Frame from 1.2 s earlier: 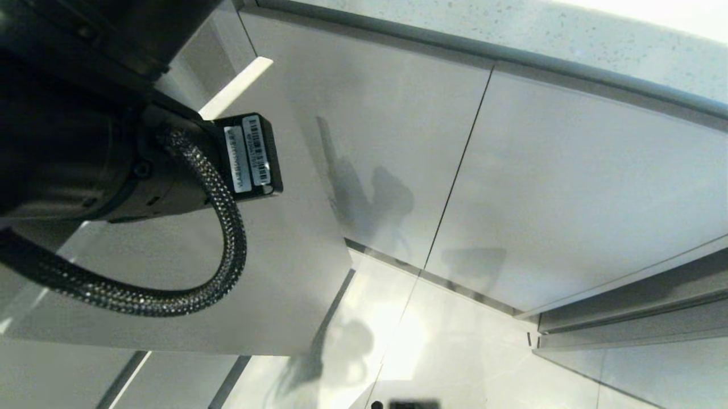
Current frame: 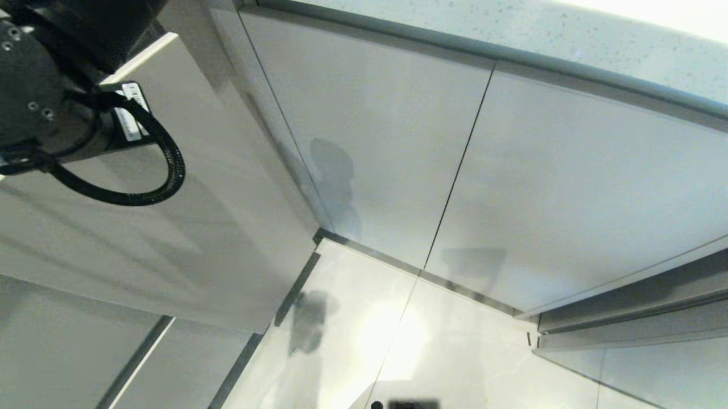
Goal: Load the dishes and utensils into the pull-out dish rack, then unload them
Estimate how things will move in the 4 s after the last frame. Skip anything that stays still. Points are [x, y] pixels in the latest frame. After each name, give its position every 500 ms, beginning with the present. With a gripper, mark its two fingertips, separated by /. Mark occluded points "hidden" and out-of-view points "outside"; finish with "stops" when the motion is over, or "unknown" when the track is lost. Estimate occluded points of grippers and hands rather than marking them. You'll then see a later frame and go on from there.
robot's left gripper: [90, 132]/[92, 132] [70, 130]/[72, 130] [84, 133]/[87, 132] [136, 152]/[138, 152] outside outside outside outside outside

